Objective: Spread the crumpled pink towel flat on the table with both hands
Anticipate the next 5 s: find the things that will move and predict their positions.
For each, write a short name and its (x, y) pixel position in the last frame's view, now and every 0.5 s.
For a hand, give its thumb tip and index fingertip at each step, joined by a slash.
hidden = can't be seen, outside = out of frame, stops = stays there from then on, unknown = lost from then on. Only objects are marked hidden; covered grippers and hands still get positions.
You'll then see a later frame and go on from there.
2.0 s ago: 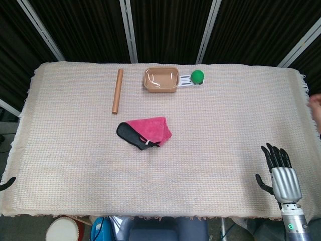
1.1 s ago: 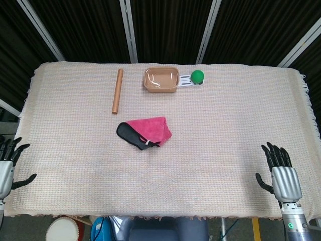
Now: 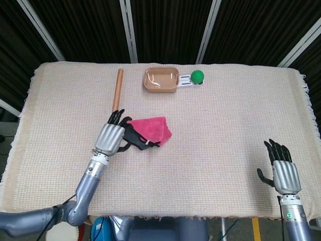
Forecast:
pink and grey towel: (145, 132) (145, 132) (145, 132) (145, 132) (147, 131) (151, 130) (176, 120) (195, 122) (196, 122) (194, 122) (193, 122)
left robot hand: (131, 143)/(133, 128) (147, 146)/(149, 135) (153, 145)/(154, 139) (151, 141)/(151, 139) (155, 133)/(155, 131) (168, 109)/(168, 107) (203, 97)/(203, 93) (217, 100)/(217, 97) (218, 101)/(218, 98) (218, 102)/(217, 99) (214, 102)/(213, 99)
right robot hand: (258, 169)/(264, 141) (260, 167)/(267, 140) (261, 167)/(268, 140) (260, 167)/(268, 139) (258, 166)/(266, 139) (252, 163)/(259, 136) (233, 157)/(240, 128) (219, 156)/(225, 128) (214, 152)/(220, 129) (207, 150)/(211, 135) (202, 144)/(208, 132)

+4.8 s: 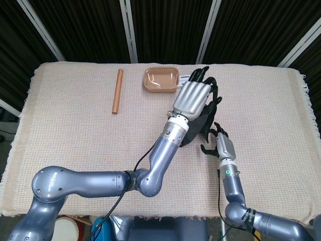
pink and grey towel: (194, 122) (191, 123) (189, 123) (184, 117) (171, 110) (168, 104) (170, 98) (173, 101) (174, 125) (174, 134) (174, 137)
left robot hand: (216, 102)/(215, 99) (210, 101)/(210, 98) (203, 99)/(203, 96) (175, 92)/(174, 89) (146, 83)/(147, 81) (134, 78)/(135, 76) (134, 78)/(135, 76) (136, 87)/(137, 86) (138, 121)/(140, 120) (142, 141)/(142, 138) (142, 149)/(142, 147)
right robot hand: (202, 145)/(209, 131) (204, 143)/(208, 135) (206, 140)/(208, 138) (207, 128)/(209, 125) (202, 111)/(204, 107) (202, 95)/(205, 90) (203, 90)/(206, 85) (205, 97)/(208, 92) (207, 131)/(209, 127) (204, 151)/(206, 147) (203, 158)/(205, 154)

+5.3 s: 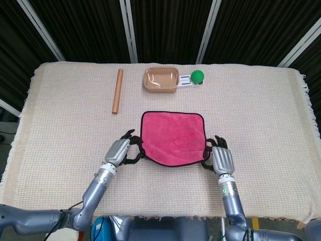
pink and grey towel: (174, 139) (174, 142) (176, 143) (192, 152) (192, 152) (192, 152) (192, 152) (192, 152) (192, 152) (191, 152) (189, 154)
left robot hand: (141, 154)/(142, 151) (140, 167)/(140, 156) (130, 167)/(133, 147) (92, 160)/(91, 137) (82, 172)/(80, 147) (109, 176)/(112, 159) (152, 184)/(158, 173) (167, 186)/(172, 177) (173, 187)/(178, 179) (175, 184)/(178, 180) (165, 185)/(168, 182)
right robot hand: (203, 161)/(205, 158) (203, 167)/(205, 163) (209, 169)/(211, 164) (232, 177)/(235, 149) (237, 185)/(239, 153) (237, 182)/(241, 149) (244, 177)/(250, 144) (246, 175)/(254, 142) stops

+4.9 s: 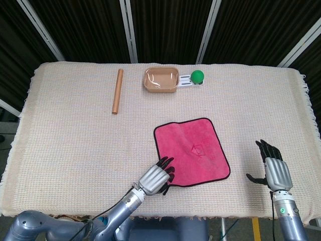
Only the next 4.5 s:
pink and grey towel: (190, 153) (188, 155) (188, 156) (188, 156) (188, 156) (188, 156) (187, 156) (186, 156) (184, 155) (183, 155)
left robot hand: (168, 185)/(170, 182) (161, 187)/(165, 183) (155, 184)/(161, 173) (149, 172)/(157, 157) (151, 152)/(157, 146) (152, 144)/(157, 140) (153, 144)/(158, 140) (147, 145)/(153, 140) (142, 150)/(151, 135) (127, 153)/(134, 128)

